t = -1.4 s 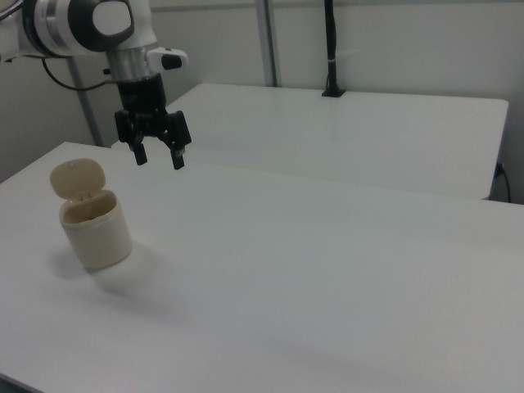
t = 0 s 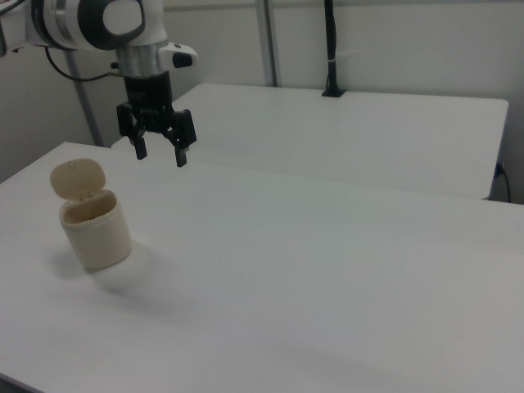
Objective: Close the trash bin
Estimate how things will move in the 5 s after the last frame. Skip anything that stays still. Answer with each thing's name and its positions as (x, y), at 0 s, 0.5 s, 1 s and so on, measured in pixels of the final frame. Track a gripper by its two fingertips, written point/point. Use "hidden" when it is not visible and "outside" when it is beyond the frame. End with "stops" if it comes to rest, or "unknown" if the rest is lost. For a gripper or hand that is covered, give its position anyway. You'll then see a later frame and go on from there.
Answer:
cream trash bin lid: (78, 179) (78, 179) (78, 179) (78, 179) (78, 179) (78, 181) (80, 186) (82, 193) (86, 202) (88, 206) (88, 206)
gripper: (182, 165)/(146, 159) (164, 162)/(130, 162) (114, 159)/(88, 163) (77, 149)/(77, 150) (81, 127)/(80, 127) (82, 140)/(82, 140) (74, 168)/(74, 169) (82, 189)/(82, 189) (84, 207)/(84, 207) (87, 214)/(86, 214) (87, 212)/(86, 212)

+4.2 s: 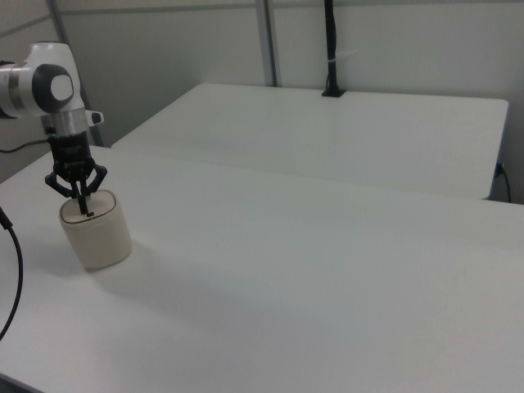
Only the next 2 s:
gripper: (86, 212)/(85, 212) (87, 214)/(86, 214) (88, 204)/(88, 204) (108, 172)/(107, 172) (174, 170)/(156, 169)

